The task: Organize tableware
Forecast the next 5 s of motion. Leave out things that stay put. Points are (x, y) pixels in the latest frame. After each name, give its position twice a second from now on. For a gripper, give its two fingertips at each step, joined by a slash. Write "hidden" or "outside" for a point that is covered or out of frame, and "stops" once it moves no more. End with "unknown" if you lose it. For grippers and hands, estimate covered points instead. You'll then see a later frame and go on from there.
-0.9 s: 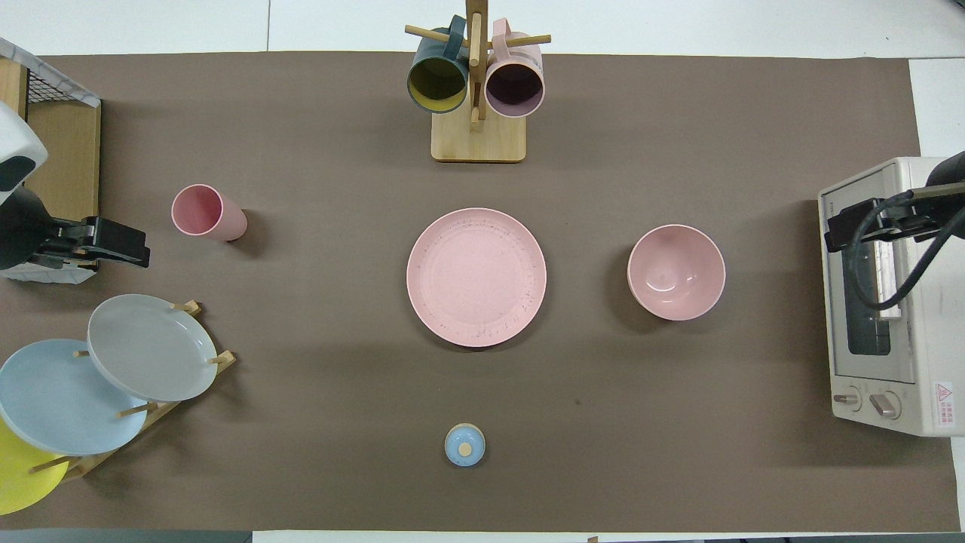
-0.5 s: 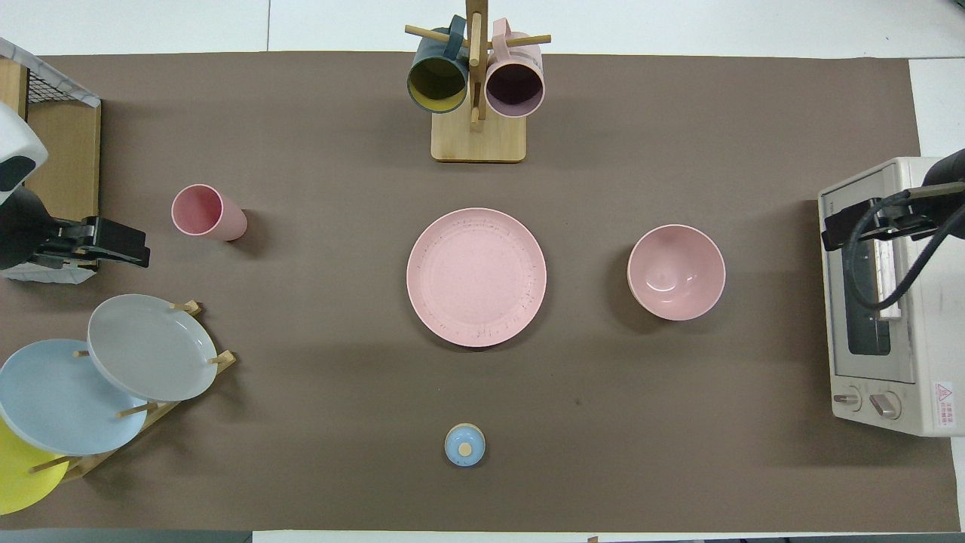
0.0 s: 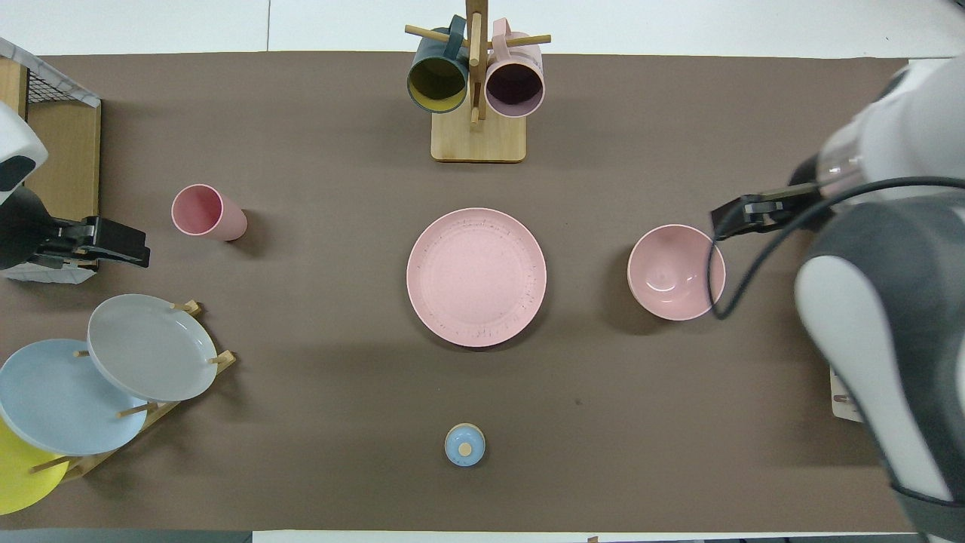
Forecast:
pink bowl: (675, 271) (675, 271) (675, 271) (670, 271) (554, 249) (469, 262) stops
robot's left gripper: (139, 256)/(58, 258) (140, 256)/(58, 258) (145, 258)/(62, 259) (145, 258)/(63, 259) (141, 253)/(59, 254) (170, 222)/(96, 224) (235, 202)/(177, 204) (241, 197)/(184, 203) (252, 206)/(202, 213) (231, 210)/(228, 210) (230, 185)/(227, 185)
robot's right gripper: (713, 219)/(645, 229) (642, 252)/(586, 264) (637, 274)/(601, 284) (628, 271)/(625, 272) (506, 263)/(503, 264) (424, 266)/(421, 266) (426, 266)/(424, 266) (454, 246)/(414, 248) (695, 173)/(626, 186) (876, 216)/(802, 230) (892, 225)/(818, 238)

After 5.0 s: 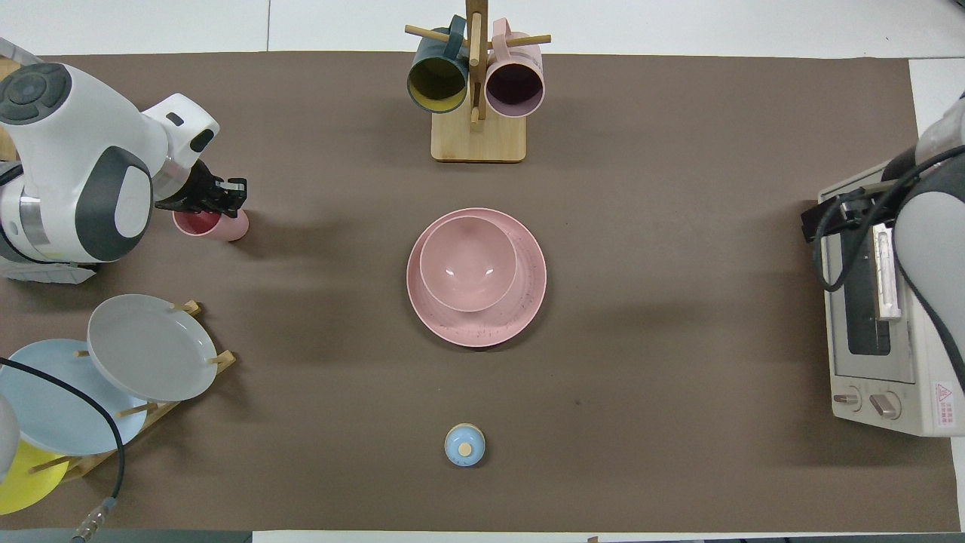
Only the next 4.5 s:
pink cup: (211, 214) (380, 228) (456, 241) hidden hidden (470, 255) stops
robot's left gripper: (233, 183)/(230, 184) (403, 209)/(399, 211) (475, 230)/(472, 231) (483, 236)/(480, 237) (493, 243)/(490, 244) (498, 226)/(455, 246) (349, 192)/(279, 221) (136, 214)/(54, 232) (144, 236)/(64, 250) (129, 257)/(43, 265)
robot's right gripper: (894, 226)/(820, 239) (896, 233)/(824, 245) (886, 232)/(814, 245) (885, 232)/(813, 245) (885, 232)/(813, 245) (879, 231)/(808, 245) (885, 236)/(811, 248) (892, 246)/(815, 256) stops

